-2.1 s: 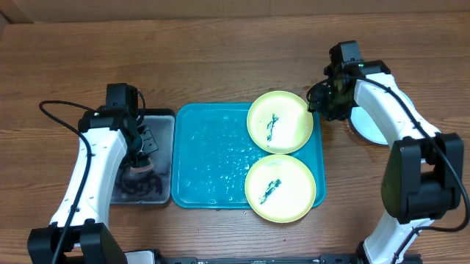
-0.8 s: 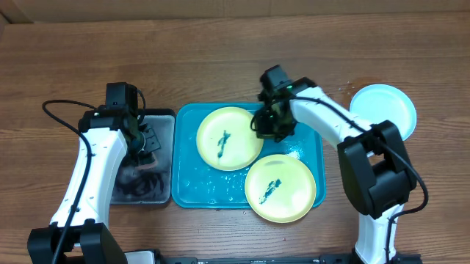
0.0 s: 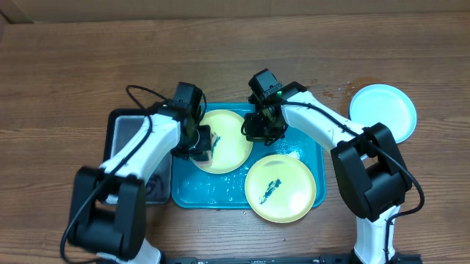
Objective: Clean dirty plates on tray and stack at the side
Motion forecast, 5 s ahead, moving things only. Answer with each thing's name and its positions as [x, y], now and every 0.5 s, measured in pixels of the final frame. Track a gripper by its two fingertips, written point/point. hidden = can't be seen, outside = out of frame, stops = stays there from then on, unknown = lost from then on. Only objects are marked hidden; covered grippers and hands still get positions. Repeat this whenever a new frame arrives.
yellow plate: [220, 142] [224, 142] [222, 143] [223, 147] [223, 147] [223, 146] [222, 147] [222, 147] [231, 137] [237, 121] [217, 118]
pink and green sponge: [205, 152] [229, 151] [225, 140] [211, 147] [231, 148] [231, 144] [212, 144] [193, 147] [153, 159] [145, 160] [144, 161]
robot's left gripper: [201, 150]/[202, 150] [232, 145]/[233, 145] [225, 135]/[225, 135] [204, 145]/[205, 145] [243, 155]/[244, 155] [230, 139]/[230, 139] [204, 146]/[204, 146] [191, 138]/[191, 138] [149, 149]/[149, 149] [142, 147]/[142, 147] [143, 150]/[143, 150]
robot's right gripper: [252, 139]/[253, 139] [256, 140]/[256, 140] [255, 143]/[256, 143] [254, 145]/[255, 145] [256, 144]/[256, 144] [256, 146]/[257, 146] [255, 146]/[256, 146] [254, 145]/[254, 145] [265, 132]/[265, 132] [281, 116]/[281, 116] [250, 127]/[251, 127]

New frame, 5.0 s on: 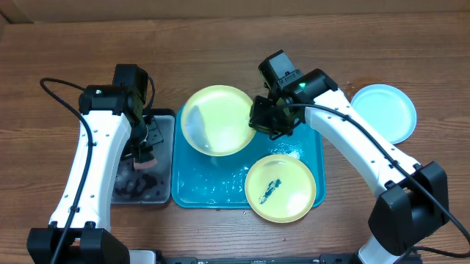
yellow plate: [218, 120] [210, 93] [234, 92] [258, 92] [265, 91] [267, 90] [265, 92] [244, 107] [224, 122] [291, 116] [357, 110]
robot's right gripper: [253, 128]/[253, 128] [240, 99]/[240, 99] [283, 103]/[283, 103] [294, 81]/[294, 81] [292, 80]/[292, 80] [284, 80]/[284, 80] [283, 79]/[283, 79] [276, 91]/[276, 91] [258, 110]/[258, 110] [342, 96]/[342, 96] [431, 125]/[431, 125]

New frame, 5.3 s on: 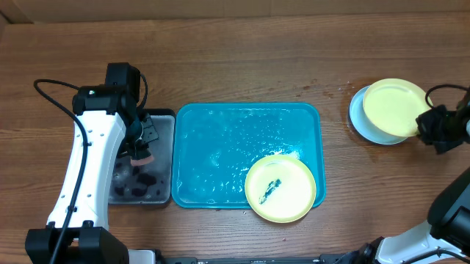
yellow plate: [397, 107] [382, 114] stops
yellow plate: [280, 188] [280, 188] [280, 188] [280, 188] [280, 188] [280, 188] [279, 188] [271, 180] [263, 170] [249, 134] [249, 144]
pink and green sponge: [142, 158] [142, 158] [142, 158] [144, 157] [145, 157] [146, 156] [146, 156] [147, 156] [147, 155] [152, 147] [202, 143]
robot's left gripper: [140, 147]/[140, 147] [140, 147]/[140, 147] [140, 147]/[140, 147] [141, 147]/[142, 147] [143, 146]/[143, 146] [143, 146]/[144, 146] [144, 146]/[144, 146] [144, 146]/[144, 146] [145, 146]/[146, 146] [152, 136]/[152, 136] [193, 138]/[193, 138]
robot's right gripper: [420, 135]/[420, 135] [402, 127]/[409, 137] [370, 107]/[384, 118] [331, 148]/[345, 155] [324, 192]/[336, 198] [308, 205]/[321, 211] [299, 203]/[311, 209] [294, 193]/[304, 198] [292, 188]/[293, 189] [283, 140]/[283, 140] [283, 152]/[283, 152]

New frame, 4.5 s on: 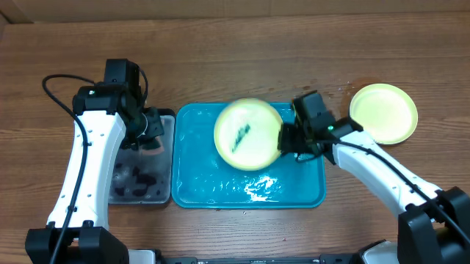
yellow plate: [249, 134] [249, 144] [249, 150] [250, 152] [251, 153] [250, 153] [249, 161] stops
pink and green sponge: [152, 147] [202, 143] [232, 148] [246, 163] [260, 165] [245, 143] [234, 156] [247, 163] [242, 166] [237, 162] [230, 144]
robot's left gripper: [152, 136]/[152, 136] [193, 138]/[193, 138] [237, 145]/[237, 145] [239, 156]/[240, 156] [268, 167]/[268, 167] [238, 138]/[238, 138] [231, 160]/[231, 160] [253, 166]/[253, 166] [259, 165]/[259, 165] [220, 163]/[220, 163] [231, 130]/[231, 130]
robot's right gripper: [283, 140]/[283, 140] [283, 152]/[283, 152] [282, 155]/[283, 155] [283, 155]/[283, 155] [285, 157]/[285, 157] [283, 158]/[283, 158] [282, 161]/[282, 161] stops

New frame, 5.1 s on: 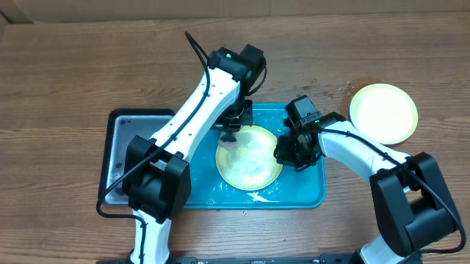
yellow plate: [249, 158] [249, 158] [250, 159] [250, 159] [250, 160] [242, 132] [279, 120] [283, 122] [283, 117] [282, 113] [282, 110]
pink and green sponge: [229, 140] [181, 132] [123, 130] [138, 167] [142, 175] stops
robot's left gripper: [228, 131]/[228, 131] [178, 122]/[179, 122] [118, 120]/[119, 120] [135, 162]/[135, 161] [136, 169]/[153, 158] [150, 151]/[173, 142] [148, 154]/[173, 146] [146, 154]/[173, 145] [143, 154]/[172, 145] stops
robot's right gripper: [283, 162]/[283, 162] [283, 159]/[283, 159] [283, 159]/[284, 159] [284, 159]/[284, 159] [284, 160]/[284, 160] [278, 130]/[278, 130] [317, 119]/[317, 119] [316, 113]/[316, 113] [310, 105]/[310, 105] [296, 106]/[296, 106] [297, 104]/[297, 104]

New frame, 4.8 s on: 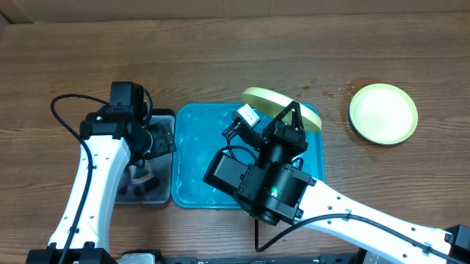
yellow plate: [282, 110] [283, 109] [278, 106] [276, 103] [269, 103] [263, 106] [266, 110] [303, 107] [404, 89] [394, 106] [380, 109]
robot's right gripper: [297, 105]/[297, 105] [298, 104]/[298, 104] [294, 102]/[294, 102] [287, 96]/[287, 96] [285, 94]/[285, 93] [285, 97]/[286, 97] [279, 112]/[280, 112] [328, 106]/[328, 106] [432, 119]/[433, 119] [416, 133]/[416, 133] [400, 137]/[401, 137]

